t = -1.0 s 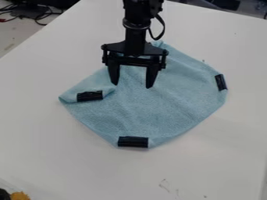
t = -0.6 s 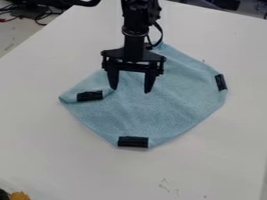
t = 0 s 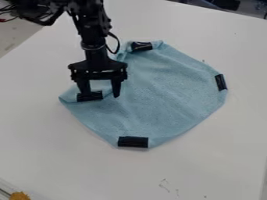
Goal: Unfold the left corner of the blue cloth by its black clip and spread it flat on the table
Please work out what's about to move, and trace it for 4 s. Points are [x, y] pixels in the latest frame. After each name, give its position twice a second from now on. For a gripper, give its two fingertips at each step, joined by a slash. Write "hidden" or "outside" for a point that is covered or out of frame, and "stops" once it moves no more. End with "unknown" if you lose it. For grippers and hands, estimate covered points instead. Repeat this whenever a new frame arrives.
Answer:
blue cloth with black clips: [147, 95] [147, 95] [147, 95] [147, 95] [151, 92] [153, 86] [149, 84] [146, 82] [145, 83]
black robot gripper: [87, 96]/[116, 97] [87, 99]/[113, 100] [88, 98]/[106, 98] [91, 97]/[102, 96] [100, 88]/[106, 88] [104, 72]/[109, 71] [95, 56]/[100, 55] [83, 50]/[91, 49] [68, 47]/[90, 46]

